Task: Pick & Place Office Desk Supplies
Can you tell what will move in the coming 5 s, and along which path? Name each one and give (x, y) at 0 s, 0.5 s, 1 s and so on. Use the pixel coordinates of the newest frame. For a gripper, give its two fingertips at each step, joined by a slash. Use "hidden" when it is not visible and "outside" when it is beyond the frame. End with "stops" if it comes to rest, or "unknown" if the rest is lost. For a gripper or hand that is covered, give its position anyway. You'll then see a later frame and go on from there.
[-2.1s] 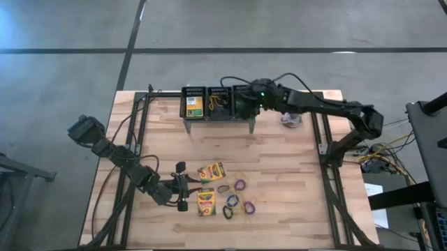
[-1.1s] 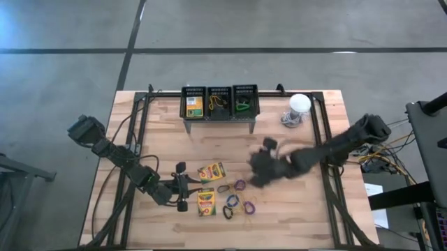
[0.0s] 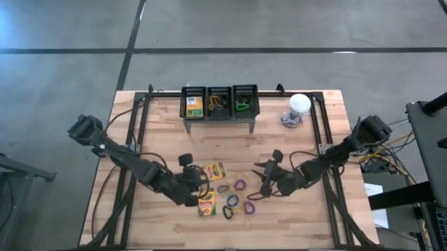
yellow crayon box: (212, 172) (212, 172) (212, 172) (212, 172) (212, 172) (211, 172) (208, 174) (203, 175) (199, 177) (199, 176) (200, 172)
robot's left gripper: (206, 173)/(206, 179) (195, 168)/(198, 172) (206, 177)/(207, 182) (209, 173)/(210, 178) (200, 172)/(201, 177) (195, 176)/(196, 180) (192, 175)/(193, 179) (192, 178)/(193, 178) (187, 186)/(187, 186) (187, 184)/(187, 184) (188, 176)/(188, 176)
robot's right gripper: (252, 170)/(254, 165) (248, 165)/(250, 160) (245, 181)/(244, 173) (238, 174)/(237, 161) (228, 178)/(228, 166) (226, 182)/(225, 171) (224, 179)/(227, 171) (216, 180)/(219, 173) (211, 179)/(214, 172) (210, 181)/(214, 175) (204, 181)/(208, 175)

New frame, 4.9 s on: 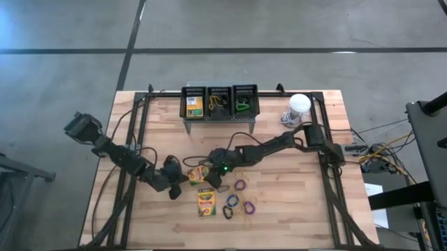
yellow crayon box: (199, 174) (203, 165) (203, 127) (198, 111) (197, 134) (198, 151) (198, 152) (197, 153) (194, 152) (183, 147) (181, 147)
robot's left gripper: (188, 177)/(188, 177) (190, 177)/(190, 177) (180, 156)/(180, 156) (184, 138)/(187, 142) (189, 135)/(193, 148) (195, 149)/(196, 158) (196, 155)/(196, 157) (196, 156)/(196, 157) (187, 152)/(187, 154) (177, 148)/(177, 150) (177, 148)/(177, 150)
robot's right gripper: (205, 182)/(208, 176) (211, 174)/(211, 173) (208, 125)/(208, 124) (210, 122)/(210, 121) (205, 143)/(205, 141) (199, 155)/(199, 153) (199, 156)/(199, 155) (203, 157)/(202, 152) (210, 160)/(211, 150) (197, 155)/(196, 145) (188, 157)/(186, 144)

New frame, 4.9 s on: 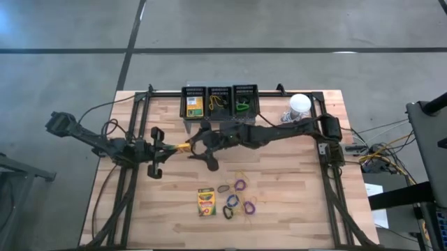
yellow crayon box: (182, 147) (181, 147) (191, 117) (195, 100) (194, 104) stops
robot's left gripper: (177, 148)/(177, 150) (178, 147)/(178, 150) (181, 137)/(185, 148) (177, 131)/(182, 139) (176, 130)/(181, 138) (176, 130)/(181, 138) (177, 131)/(182, 138) (179, 141)/(181, 149) (181, 167)/(182, 174) (188, 185)/(191, 192) (199, 185)/(205, 193)
robot's right gripper: (188, 158)/(186, 144) (187, 152)/(187, 149) (202, 127)/(202, 126) (201, 101)/(202, 100) (202, 102)/(202, 101) (198, 103)/(201, 96) (194, 103)/(197, 94) (205, 130)/(206, 123) (221, 148)/(222, 143) (224, 165)/(223, 161) (226, 164)/(226, 161)

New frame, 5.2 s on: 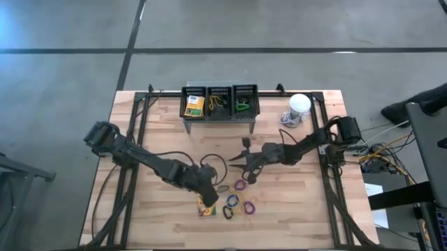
thin black band: (223, 189) (223, 189) (223, 189) hidden hidden hidden (219, 110) stops
robot's left gripper: (211, 183)/(216, 191) (223, 182)/(226, 191) (223, 186)/(225, 192) (224, 155)/(224, 155) (215, 96)/(216, 97) (211, 104)/(218, 112) (185, 156)/(189, 168) (185, 174)/(187, 184) stops
robot's right gripper: (228, 165)/(228, 161) (241, 153)/(241, 150) (242, 154)/(242, 151) (243, 154)/(243, 152) (246, 158)/(246, 156) (244, 161)/(244, 159) (238, 167)/(237, 162) (239, 193)/(235, 183) (241, 189)/(240, 181) (239, 187)/(239, 184) (231, 166)/(231, 166)

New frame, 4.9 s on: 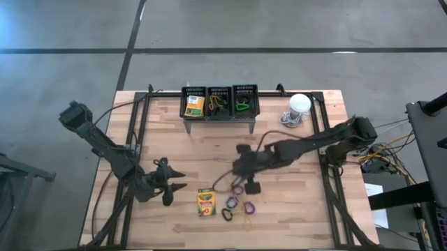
purple hair tie: (237, 190) (237, 190) (237, 190) (237, 190) (236, 190) (235, 173) (238, 132) (242, 102) (244, 96) stops
robot's left gripper: (185, 176)/(187, 185) (185, 166)/(188, 175) (185, 165)/(188, 174) (185, 166)/(188, 175) (185, 166)/(188, 175) (185, 166)/(188, 175) (185, 165)/(189, 173) (185, 162)/(189, 170) (185, 161)/(189, 169) (187, 162)/(191, 171) (197, 174)/(198, 185)
robot's right gripper: (233, 175)/(233, 175) (236, 128)/(236, 128) (241, 165)/(241, 163) (236, 190)/(236, 183) (236, 190)/(236, 185) (235, 177)/(235, 176) (236, 131)/(236, 130) (246, 93)/(247, 92) (243, 95)/(247, 89) (244, 159)/(244, 151) (252, 199)/(252, 191)

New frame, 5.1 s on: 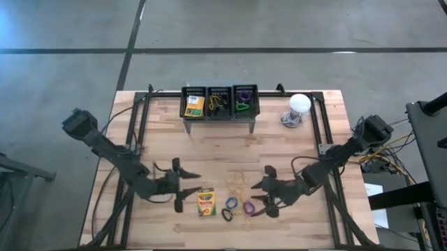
yellow rubber band: (233, 183) (233, 183) (233, 183) (228, 179) (221, 163) (222, 123) (220, 93) (224, 102) (221, 108) stops
robot's left gripper: (201, 177)/(203, 188) (226, 178)/(229, 185) (232, 176)/(233, 180) (229, 169)/(229, 169) (223, 157)/(223, 157) (218, 114)/(218, 114) (217, 81)/(217, 81) (215, 99)/(217, 101) (206, 118)/(209, 126) (201, 160)/(203, 167) (192, 159)/(194, 164)
robot's right gripper: (251, 197)/(251, 189) (256, 168)/(259, 162) (257, 171)/(259, 165) (260, 169)/(262, 164) (260, 168)/(263, 163) (263, 157)/(266, 153) (259, 157)/(262, 154) (258, 160)/(260, 157) (253, 164)/(255, 160) (242, 174)/(242, 166) (234, 179)/(234, 170)

